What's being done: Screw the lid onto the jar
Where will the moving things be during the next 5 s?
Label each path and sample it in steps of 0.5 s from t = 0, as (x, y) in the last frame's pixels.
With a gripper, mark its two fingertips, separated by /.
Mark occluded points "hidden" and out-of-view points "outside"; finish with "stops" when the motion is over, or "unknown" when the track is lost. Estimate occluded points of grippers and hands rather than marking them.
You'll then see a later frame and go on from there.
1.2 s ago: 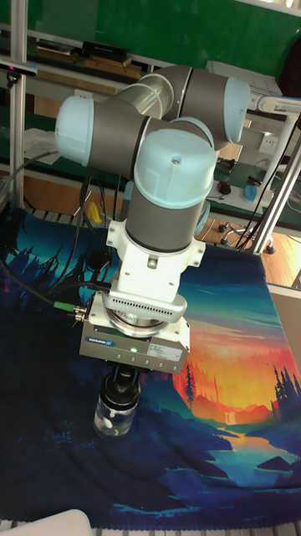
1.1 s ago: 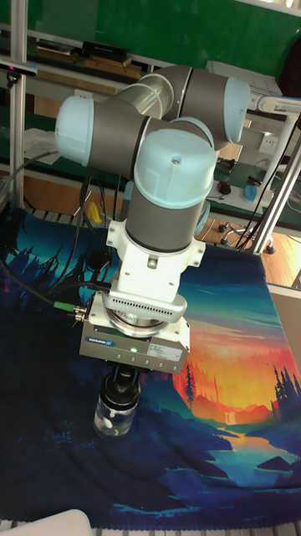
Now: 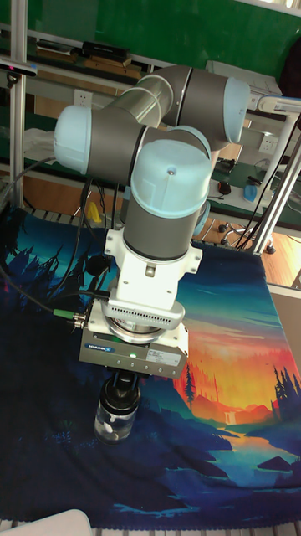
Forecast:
black lid with knob: (120, 394) (121, 394) (121, 395) (121, 394) (124, 388) (126, 382) (127, 378) (124, 380) (123, 384) (121, 391) (120, 396)
clear glass jar: (116, 416) (116, 416) (116, 416) (116, 415) (119, 409) (121, 403) (123, 399) (120, 401) (119, 405) (117, 412) (116, 418)
robot gripper: (115, 386)/(132, 389) (116, 386)/(132, 389) (116, 386)/(133, 389) (117, 385)/(134, 388) (118, 380)/(136, 382) (120, 374)/(138, 376) (121, 369)/(139, 372) (118, 372)/(136, 375) (117, 377)/(135, 379) (116, 384)/(133, 386) (114, 389)/(134, 391)

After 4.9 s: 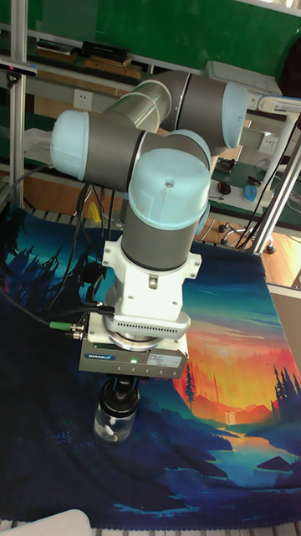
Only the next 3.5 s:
robot gripper: (115, 390)/(132, 391) (109, 389)/(139, 388) (103, 388)/(146, 385) (112, 379)/(146, 377) (122, 368)/(147, 368) (130, 359)/(148, 360) (140, 362)/(150, 362) (146, 363)/(152, 364)

